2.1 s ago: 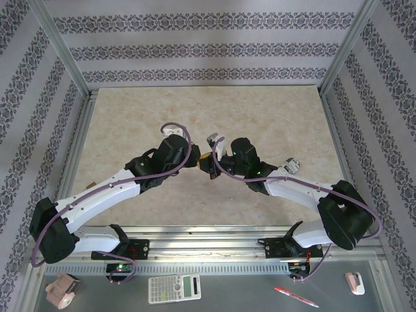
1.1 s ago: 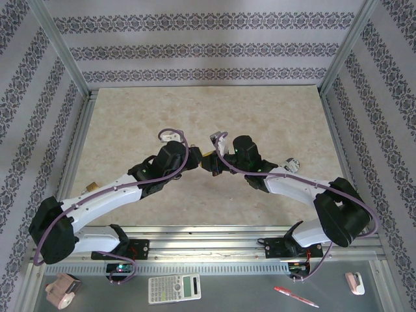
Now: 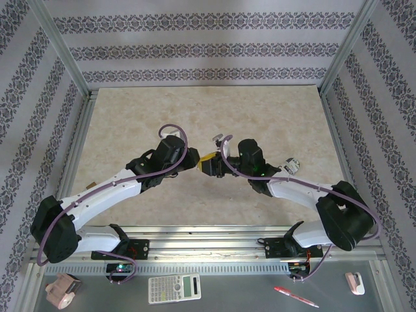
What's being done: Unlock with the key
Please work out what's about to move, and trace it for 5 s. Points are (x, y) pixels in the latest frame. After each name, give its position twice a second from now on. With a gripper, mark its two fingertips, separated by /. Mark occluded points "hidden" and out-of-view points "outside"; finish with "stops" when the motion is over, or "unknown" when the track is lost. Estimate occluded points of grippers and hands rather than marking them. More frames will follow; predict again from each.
small black padlock: (192, 155) (192, 155) (192, 155) (193, 155) (193, 152) (193, 147) (194, 145) (196, 161) (202, 165) (204, 166) (205, 168)
silver keys on a ring: (197, 166) (197, 167) (196, 167) (197, 167) (198, 163) (200, 157) (202, 155) (200, 171) (205, 175) hidden hidden
robot's left gripper: (192, 156)/(196, 155) (192, 156)/(197, 155) (192, 157)/(196, 155) (193, 158)/(197, 156) (192, 157)/(196, 155) (193, 146)/(196, 146) (194, 147)/(197, 147) (196, 166)/(199, 168) (203, 169)/(206, 172) stops
robot's right gripper: (198, 163)/(201, 160) (196, 166)/(198, 164) (197, 165)/(197, 165) (197, 163)/(197, 163) (198, 161)/(198, 161) (202, 148)/(202, 148) (205, 145)/(207, 144) (211, 150)/(214, 148) (204, 160)/(207, 158) (206, 164)/(209, 161) (205, 166)/(206, 165)

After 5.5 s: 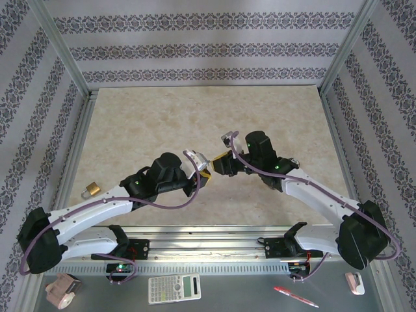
small black padlock: (207, 169) (205, 170) hidden hidden hidden hidden (186, 185) stops
robot's left gripper: (206, 172)/(209, 176) (198, 176)/(202, 179) (179, 176)/(183, 178) (181, 183)/(185, 185) (184, 184)/(191, 188) (180, 168)/(195, 174) (143, 148)/(166, 147) (158, 144)/(178, 145) (173, 147)/(190, 147) (174, 145)/(191, 145) (180, 148)/(195, 148)
robot's right gripper: (211, 163)/(215, 160) (217, 160)/(230, 153) (222, 161)/(236, 152) (229, 163)/(244, 153) (232, 165)/(248, 156) (233, 166)/(250, 156) (242, 169)/(261, 167) (285, 172)/(304, 184) (309, 185)/(320, 199) (323, 187)/(331, 200) (330, 192)/(337, 203)

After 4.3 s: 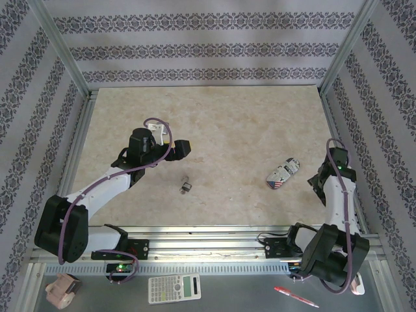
silver keys on a ring: hidden hidden hidden hidden hidden hidden hidden (268, 148) (245, 145) (232, 145) (228, 149)
robot's left gripper: (174, 144)/(190, 144) (178, 148)/(194, 148) (180, 148)/(196, 148) (180, 148)/(196, 148) (180, 149)/(196, 149) (180, 149)/(196, 150) (190, 150)/(204, 151) (222, 150)/(230, 154) (230, 158)/(233, 145) (233, 159)/(231, 141) (233, 157)/(231, 141)
robot's right gripper: (317, 186)/(327, 200) (330, 191)/(336, 204) (328, 191)/(334, 202) (327, 191)/(331, 199) (327, 192)/(329, 196) (325, 189)/(325, 190) (315, 170)/(315, 171) (279, 143)/(279, 143) (248, 139)/(248, 139) (232, 138)/(232, 138) (230, 143)/(231, 143)

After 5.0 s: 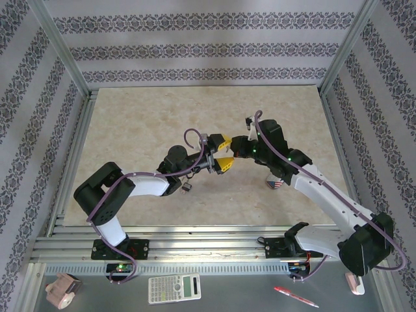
silver keys on a ring: (228, 149) (230, 153) (231, 156) (225, 158) (220, 160) (217, 161) (215, 161) (216, 163) (219, 166) (223, 165) (224, 162)
robot's left gripper: (233, 157)/(231, 141) (233, 157)/(231, 143) (233, 158)/(232, 144) (223, 157)/(223, 144) (222, 163)/(221, 146) (223, 160)/(220, 142) (222, 160)/(219, 143) (222, 158)/(219, 145) (221, 154)/(220, 148) (221, 152)/(221, 151) (220, 162)/(218, 149)
robot's right gripper: (230, 143)/(231, 143) (232, 147)/(232, 147) (231, 149)/(232, 149) (221, 155)/(221, 155) (219, 157)/(220, 157) (218, 156)/(218, 156) (217, 155)/(217, 155) (218, 159)/(218, 159) (221, 162)/(221, 162) (223, 161)/(223, 161) (227, 154)/(228, 154)

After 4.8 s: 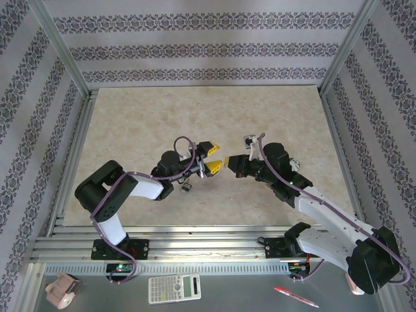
silver keys on a ring: (225, 165) (221, 158) (218, 152) (214, 145) (206, 138) (194, 123) (191, 122) (191, 122) (190, 123) (189, 122) hidden
robot's left gripper: (221, 160)/(219, 147) (218, 151)/(216, 143) (217, 145)/(215, 152) (218, 141)/(213, 157) (218, 141)/(214, 156) (204, 132)/(206, 147) (199, 130)/(201, 141) (199, 132)/(200, 138) (199, 134)/(199, 134) (194, 129)/(194, 129) (183, 122)/(183, 122)
robot's right gripper: (226, 159)/(226, 159) (231, 145)/(231, 145) (225, 134)/(225, 134) (216, 137)/(216, 137) (208, 137)/(208, 137) (195, 117)/(195, 117) (190, 116)/(190, 116) (190, 116)/(190, 116) (190, 118)/(190, 118) (190, 115)/(190, 115) (197, 108)/(201, 113)

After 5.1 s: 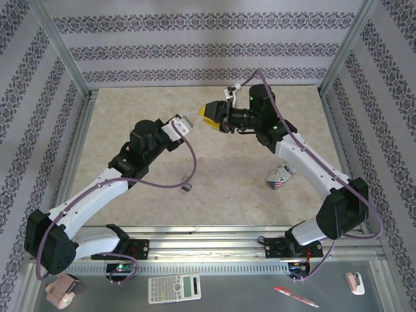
silver keys on a ring: hidden hidden (196, 133) (195, 134) (195, 135) (202, 137) (203, 141) stops
robot's left gripper: (182, 120)/(182, 120) (189, 128)/(190, 128) (194, 133)/(195, 133) (193, 133)/(193, 133) (186, 128)/(198, 145) (175, 130)/(189, 145) (196, 139)/(200, 150) (201, 138)/(201, 144) (203, 136)/(202, 139) (203, 136)/(202, 139) (204, 140)/(203, 143)
robot's right gripper: (199, 113)/(204, 120) (197, 120)/(201, 129) (194, 124)/(197, 131) (194, 131)/(194, 131) (195, 133)/(196, 133) (202, 132)/(202, 133) (201, 138)/(201, 139) (201, 140)/(201, 140) (202, 136)/(202, 137) (202, 137)/(202, 137) (198, 136)/(198, 136)

